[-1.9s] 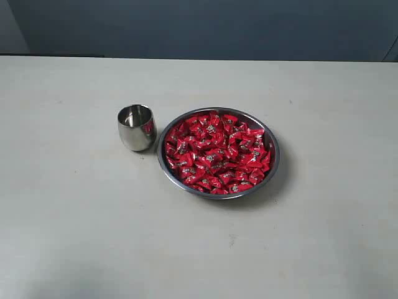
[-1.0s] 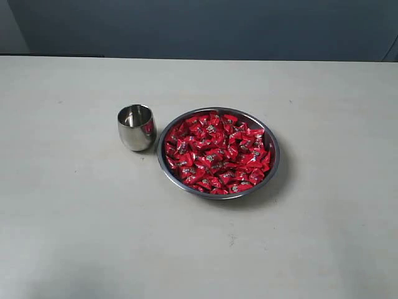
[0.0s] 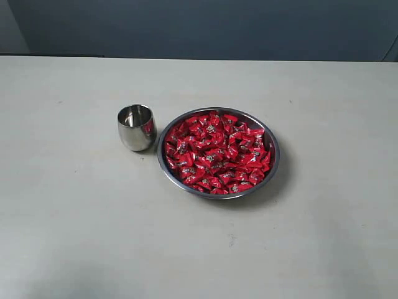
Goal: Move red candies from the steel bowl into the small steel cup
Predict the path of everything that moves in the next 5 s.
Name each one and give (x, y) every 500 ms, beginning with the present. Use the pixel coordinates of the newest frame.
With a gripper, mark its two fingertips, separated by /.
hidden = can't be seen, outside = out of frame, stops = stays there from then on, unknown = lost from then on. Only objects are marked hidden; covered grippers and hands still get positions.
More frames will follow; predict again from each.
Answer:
robot's right gripper: outside outside outside outside outside outside outside (304, 104)/(324, 97) (191, 154)/(212, 138) (192, 172)/(212, 157) (199, 163)/(206, 158)

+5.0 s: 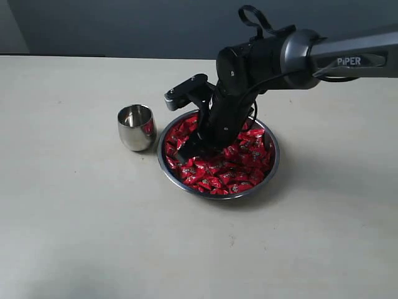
red wrapped candy: (203, 159) (180, 141) (156, 123) (133, 105) hidden hidden hidden hidden hidden hidden hidden
red wrapped candy: (215, 154) (215, 154) (215, 154) (215, 154) (215, 154) (215, 154) (215, 154) (215, 154) (210, 155) (203, 157) (202, 150)
robot's right gripper: (199, 163)/(206, 158) (199, 150)/(199, 150) (158, 100)/(159, 100) (125, 103)/(125, 103) (130, 118)/(130, 118) (123, 119)/(138, 110) (152, 92)/(167, 81) (200, 128)/(215, 119) (208, 152)/(221, 142) (201, 167)/(218, 154) (209, 159)/(209, 159)

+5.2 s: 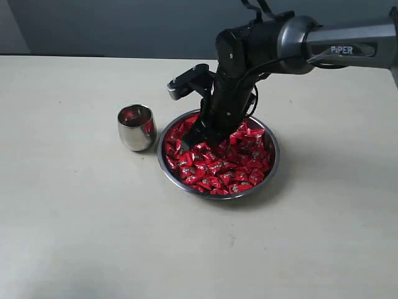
red wrapped candy: (201, 146) (175, 101) (129, 102) (130, 120) hidden hidden hidden hidden hidden hidden hidden
red wrapped candy: (231, 151) (231, 151) (231, 151) (231, 151) (231, 151) (231, 151) (231, 151) hidden (218, 149) (213, 118) (175, 98)
robot's right gripper: (208, 150)/(208, 150) (172, 103)/(172, 103) (125, 104)/(125, 104) (130, 121)/(135, 118) (147, 94)/(152, 91) (200, 111)/(205, 108) (222, 145)/(237, 133) (225, 156)/(241, 148) (220, 161)/(229, 158) (220, 124)/(229, 120) (159, 93)/(169, 89)

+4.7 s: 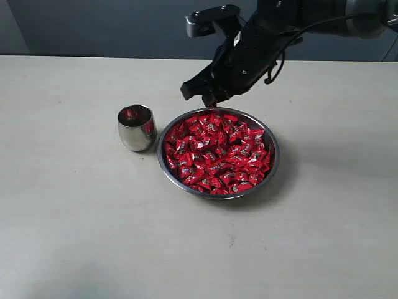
red wrapped candy: (211, 103) (150, 94) (132, 115) (132, 115) (133, 116) (133, 120) stops
robot's right gripper: (200, 106)/(209, 102) (140, 96)/(149, 92) (128, 116)/(137, 112) (128, 116)/(137, 112) (128, 116)/(137, 112) (126, 97)/(142, 89) (149, 81)/(166, 71) (175, 90)/(191, 80) (175, 98)/(190, 87) stops

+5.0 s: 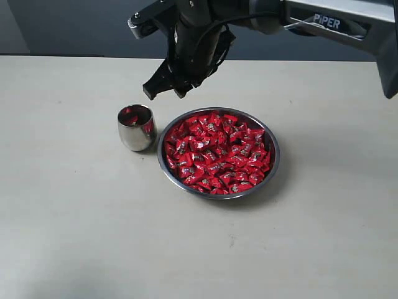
robot's right gripper: (175, 98)/(191, 87) (177, 99)/(192, 89) (222, 113)/(239, 101) (217, 134)/(233, 127) (207, 164)/(222, 156) (204, 174)/(218, 166) (209, 177)/(218, 172) (207, 156)/(215, 152) (196, 153)/(205, 149) (142, 90)/(151, 88) (133, 111)/(141, 107)

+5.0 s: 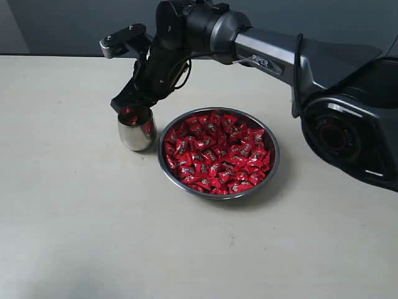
red wrapped candy: (204, 144) (204, 144) (204, 144) (204, 144) (203, 144) (201, 145) (198, 146) (197, 145) (197, 144) (197, 142) (168, 109)
robot's right gripper: (133, 111)/(141, 107) (123, 112)/(143, 101) (165, 81)/(188, 70) (195, 138)/(215, 127) (185, 149)/(210, 138) (195, 152)/(204, 147) (191, 153)/(211, 143) (202, 167)/(221, 156) (196, 169)/(210, 162) (206, 160)/(206, 160) (176, 113)/(176, 113)

